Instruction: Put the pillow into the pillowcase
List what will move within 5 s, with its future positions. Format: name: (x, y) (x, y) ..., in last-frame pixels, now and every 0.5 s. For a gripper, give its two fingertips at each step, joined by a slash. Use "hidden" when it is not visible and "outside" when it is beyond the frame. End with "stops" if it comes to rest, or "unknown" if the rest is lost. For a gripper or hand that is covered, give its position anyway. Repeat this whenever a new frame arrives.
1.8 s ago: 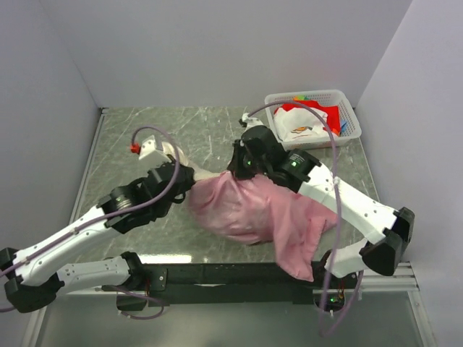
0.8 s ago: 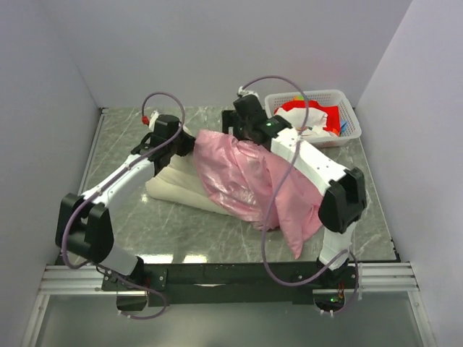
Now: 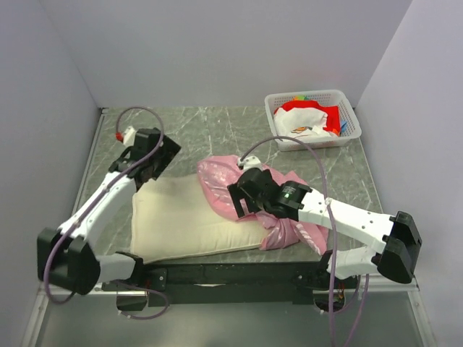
cream pillow with bear print: (205, 215) (206, 215) (210, 212) (214, 209) (216, 208) (217, 208) (219, 195) (213, 195) (208, 199) (210, 199) (217, 193)
pink satin pillowcase: (259, 202) (259, 203) (260, 208) (261, 212) (262, 212) (263, 211) (268, 196) (256, 203) (243, 212) (242, 208) (248, 195)
robot's left gripper: (163, 167)/(178, 148) (139, 219)/(154, 198) (163, 191)/(163, 191) (166, 181)/(166, 181) (141, 191)/(157, 171) (139, 213)/(155, 193) (152, 204)/(152, 204) (146, 172)/(146, 172) (139, 169)/(139, 169) (139, 201)/(151, 180) (153, 192)/(153, 192)
robot's right gripper: (238, 205)/(260, 195) (237, 218)/(250, 210) (205, 172)/(205, 172) (214, 198)/(233, 190) (217, 240)/(237, 227) (223, 239)/(231, 233) (222, 171)/(222, 171) (194, 181)/(194, 181) (204, 191)/(224, 182) (215, 265)/(237, 248) (233, 233)/(233, 233)

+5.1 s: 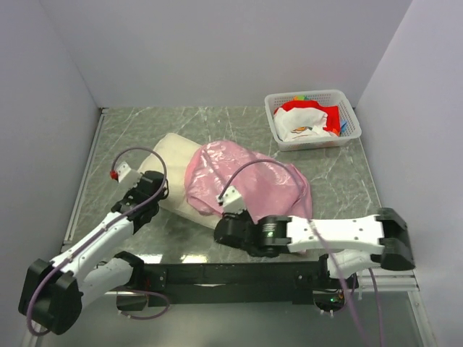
cream pillow with bear print: (220, 189) (213, 187) (214, 192) (220, 192) (221, 197) (221, 197) (216, 183) (205, 169) (199, 157) (200, 162) (192, 177)
pink satin pillowcase: (252, 189) (272, 194) (264, 202) (258, 217) (263, 208) (265, 208) (276, 207) (277, 203) (276, 201) (277, 197) (273, 188)
robot's left gripper: (156, 186)/(156, 186) (152, 164)/(152, 164) (157, 161)/(157, 161) (173, 150)/(173, 150) (169, 164)/(169, 164) (167, 166)/(167, 166) (160, 161)/(162, 159) (169, 156)/(195, 151) (178, 154)/(196, 140) (191, 155)/(191, 155) (180, 160)/(180, 160)
robot's right gripper: (235, 223)/(235, 223) (252, 159)/(252, 159) (214, 169)/(226, 164) (223, 146)/(249, 141) (212, 242)/(234, 225) (219, 231)/(227, 224) (245, 175)/(245, 175) (237, 159)/(237, 159) (236, 158)/(236, 158) (236, 154)/(236, 154) (231, 140)/(254, 135)

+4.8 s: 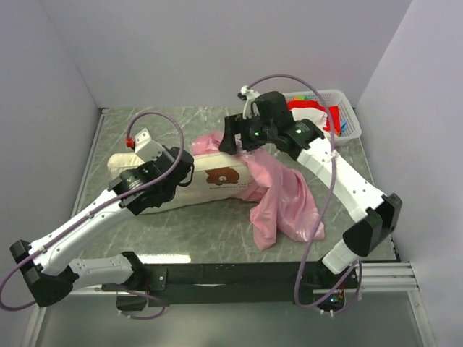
cream pillow with bear print: (192, 179) (192, 174) (192, 170) (193, 169) (193, 170) (193, 170) (193, 170) (193, 170) (194, 171) (198, 176) (198, 176)
pink satin pillowcase: (273, 189) (272, 187) (271, 184) (278, 174) (279, 177) (279, 181) (278, 182) (278, 182) (276, 186) (266, 203) (268, 199)
robot's left gripper: (180, 163)/(180, 163) (177, 151)/(177, 151) (178, 149)/(178, 149) (178, 150)/(178, 150) (178, 151)/(178, 151) (178, 151)/(178, 151) (178, 151)/(178, 151) (178, 151)/(178, 151) (178, 151)/(178, 151) (181, 149)/(181, 149) (182, 149)/(182, 149)
robot's right gripper: (220, 148)/(239, 143) (262, 166)/(286, 162) (262, 203)/(263, 203) (316, 145)/(316, 145) (301, 141)/(320, 147) (258, 156)/(267, 155) (255, 158)/(265, 157) (260, 153)/(268, 152) (257, 147)/(257, 147) (199, 167)/(199, 167) (231, 140)/(238, 139)

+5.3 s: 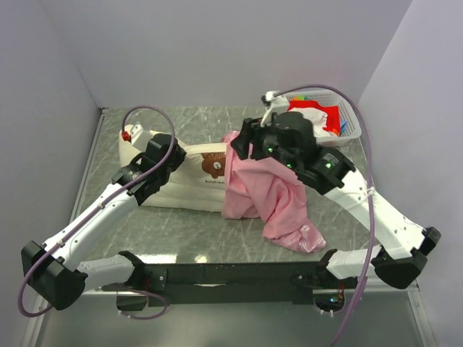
cream pillow with bear print: (197, 176) (197, 176) (197, 176) (197, 177) (197, 177) (198, 177) (198, 177) (203, 173) (203, 173) (206, 173) (216, 178)
pink satin pillowcase: (269, 194) (269, 195) (271, 196) (272, 197) (273, 198) (269, 198) (262, 195) (263, 188) (262, 185) (266, 186) (272, 192)
robot's left gripper: (181, 150)/(181, 150) (182, 151)/(182, 151) (181, 152)/(181, 152) (181, 152)/(181, 152) (181, 152)/(181, 152) (187, 151)/(187, 151) (169, 155)/(185, 137) (139, 190)/(155, 169) (149, 209)/(163, 189) (158, 192)/(158, 192) (173, 186)/(173, 186)
robot's right gripper: (230, 143)/(248, 139) (245, 156)/(245, 156) (269, 164)/(270, 163) (264, 152)/(277, 151) (246, 158)/(255, 156) (206, 152)/(206, 152) (207, 149)/(207, 149) (206, 150)/(212, 149) (220, 189)/(240, 183) (233, 201)/(236, 200) (204, 196)/(204, 196)

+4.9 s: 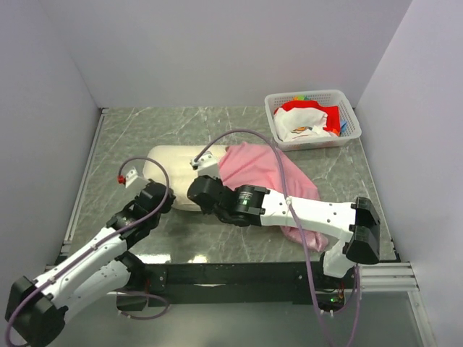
cream pillow with bear print: (216, 178) (216, 178) (230, 184) (243, 194) (243, 194) (244, 192) (240, 188) (233, 182) (232, 176) (233, 170) (234, 169)
pink satin pillowcase: (272, 189) (272, 214) (286, 210) (291, 214) (292, 213) (294, 210) (298, 214) (284, 194) (269, 185) (275, 176) (278, 172)
robot's left gripper: (170, 189)/(170, 189) (180, 166)/(180, 166) (197, 187)/(197, 187) (181, 211)/(196, 196) (169, 215)/(185, 199) (170, 207)/(187, 193) (183, 184)/(184, 184) (189, 165)/(190, 165) (184, 153)/(184, 153) (188, 141)/(188, 141) (186, 142)/(186, 142)
robot's right gripper: (204, 196)/(204, 196) (229, 144)/(229, 144) (226, 186)/(226, 186) (243, 193)/(243, 193) (217, 226)/(231, 219) (235, 234)/(249, 229) (245, 202)/(245, 202) (238, 141)/(238, 141) (212, 143)/(230, 139) (231, 164)/(256, 155) (232, 193)/(232, 193)

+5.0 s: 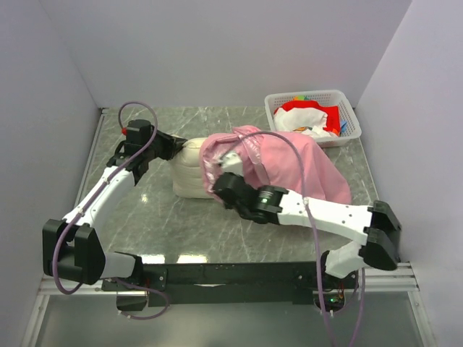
cream pillow with bear print: (234, 169) (229, 191) (228, 200) (228, 200) (228, 199) (227, 199) (225, 202) (230, 195) (231, 187) (226, 182) (226, 184)
pink satin pillowcase: (278, 172) (271, 188) (265, 194) (271, 189) (273, 189) (271, 192) (274, 203) (274, 187) (273, 174) (269, 171) (269, 171)
robot's left gripper: (186, 142)/(186, 142) (177, 153)/(184, 139) (149, 199)/(162, 178) (154, 219)/(163, 202) (161, 206)/(161, 205) (162, 198)/(162, 198) (153, 166)/(153, 166) (129, 168)/(145, 148) (147, 190)/(165, 176) (182, 189)/(206, 189) (197, 190)/(223, 202)
robot's right gripper: (226, 192)/(226, 192) (226, 168)/(226, 168) (229, 160)/(231, 159) (218, 207)/(235, 198) (213, 203)/(223, 197) (178, 219)/(178, 219) (203, 144)/(203, 144) (235, 106)/(235, 106) (226, 103)/(226, 103) stops

